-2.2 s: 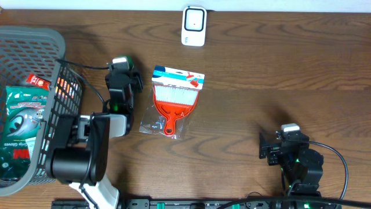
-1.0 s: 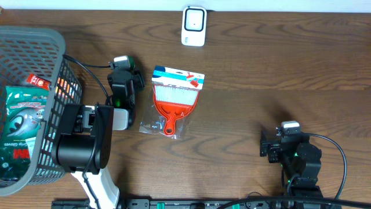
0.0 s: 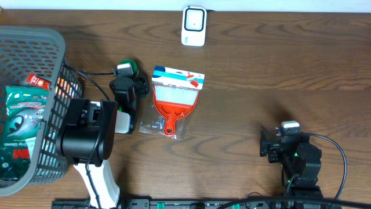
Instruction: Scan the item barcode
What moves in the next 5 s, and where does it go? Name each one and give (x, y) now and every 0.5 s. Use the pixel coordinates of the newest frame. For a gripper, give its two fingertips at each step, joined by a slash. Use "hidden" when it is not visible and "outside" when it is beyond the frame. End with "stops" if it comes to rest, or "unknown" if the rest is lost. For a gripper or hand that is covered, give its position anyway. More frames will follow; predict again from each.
robot's left gripper: (122, 79)/(142, 76) (117, 72)/(139, 71) (89, 59)/(120, 59) (20, 27)/(63, 23) (1, 57)/(33, 49) (31, 95)/(56, 87) (23, 94)/(48, 85) (49, 96)/(70, 90) (54, 88)/(74, 83) (58, 86)/(77, 81) (55, 90)/(68, 86)

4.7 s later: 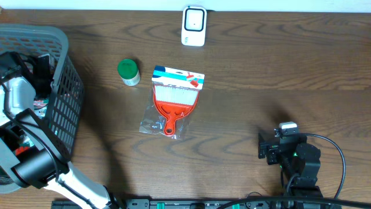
red sachet: hidden hidden hidden (50, 86) hidden (52, 86) hidden (57, 89) (56, 88) (56, 87) (55, 85)
robot's left gripper: (59, 86)/(75, 82) (54, 91)/(63, 89) (45, 96)/(51, 93) (43, 93)/(60, 84) (41, 84)/(59, 72) (47, 85)/(67, 70) (58, 98)/(77, 82) (63, 98)/(77, 85) (68, 95)/(78, 86) (60, 80)/(66, 74) (53, 73)/(60, 67)

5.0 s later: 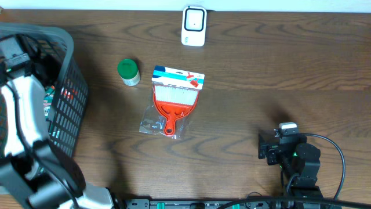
green-lidded white jar: (129, 72) (129, 72) (129, 72) hidden (126, 57) (126, 57) hidden (126, 57) stops
small orange box: hidden (53, 63) (118, 63) (134, 91) (142, 93) (140, 100) stops
robot's left gripper: (53, 73)/(60, 67) (32, 44)/(42, 38) (114, 43)/(124, 42) (135, 80)/(144, 80) (144, 84)/(155, 85) (138, 92)/(153, 93) (123, 67)/(150, 69) outside/(32, 20) (12, 94)/(44, 84) (19, 96)/(50, 86) (39, 122)/(66, 111)

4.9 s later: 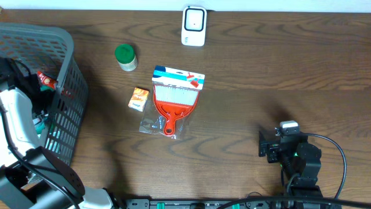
red sachet: (55, 85) (66, 88) (65, 88) (61, 88) (58, 88) (57, 88) stops
robot's left gripper: (37, 116)/(65, 106) (42, 140)/(70, 127) (21, 124)/(50, 109) outside/(21, 108) outside (0, 129)/(27, 110) (15, 132)/(44, 119) (22, 144)/(52, 130) outside/(20, 105) outside outside/(7, 57)

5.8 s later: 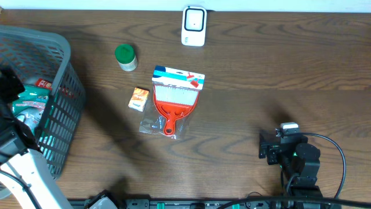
robot's left gripper: outside outside/(27, 97) (8, 139)/(39, 122) (18, 149)/(49, 134) (26, 154)/(56, 140) (22, 157)/(52, 144) (31, 159)/(60, 147) (38, 156)/(57, 149) (40, 155)/(51, 151) (39, 149)/(47, 145) (19, 134)/(28, 129)

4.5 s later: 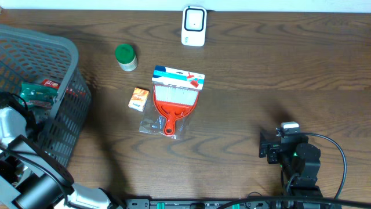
small orange box: (139, 99) (139, 99) (139, 99) (139, 99) (139, 99) (139, 99) (137, 99) (133, 99) (129, 99) stops
light teal packet: hidden (28, 140) hidden (28, 53) (96, 44) (158, 73) (157, 100) (155, 99) stops
packaged red dustpan and brush: (173, 102) (173, 102) (173, 102) (173, 102) (173, 102) (173, 102) (170, 103) (166, 104) (162, 105) stops
robot's left gripper: (39, 149)/(47, 145) (19, 134)/(28, 129) outside outside/(5, 46) (93, 36)/(102, 39) (159, 69)/(165, 70) (158, 90)/(167, 92) (142, 84)/(165, 87) (73, 6)/(121, 16) outside (18, 95)/(50, 88)

